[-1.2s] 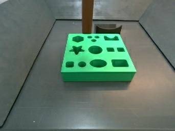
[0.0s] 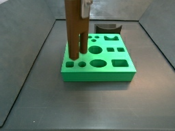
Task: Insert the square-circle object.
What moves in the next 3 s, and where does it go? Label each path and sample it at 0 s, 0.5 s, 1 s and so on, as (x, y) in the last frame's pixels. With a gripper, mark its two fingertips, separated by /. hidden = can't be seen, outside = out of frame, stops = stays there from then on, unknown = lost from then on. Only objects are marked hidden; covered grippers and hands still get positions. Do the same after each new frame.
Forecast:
brown two-pronged peg: (77, 23) (76, 34) (74, 38) (73, 39) (74, 42) (75, 50) (73, 53)
white robot gripper: (85, 17)/(76, 13) (82, 28)/(75, 23) (77, 32)/(75, 28) (74, 34)/(73, 29) (74, 37)/(74, 32) (75, 45)/(75, 40) (74, 50)/(74, 45)

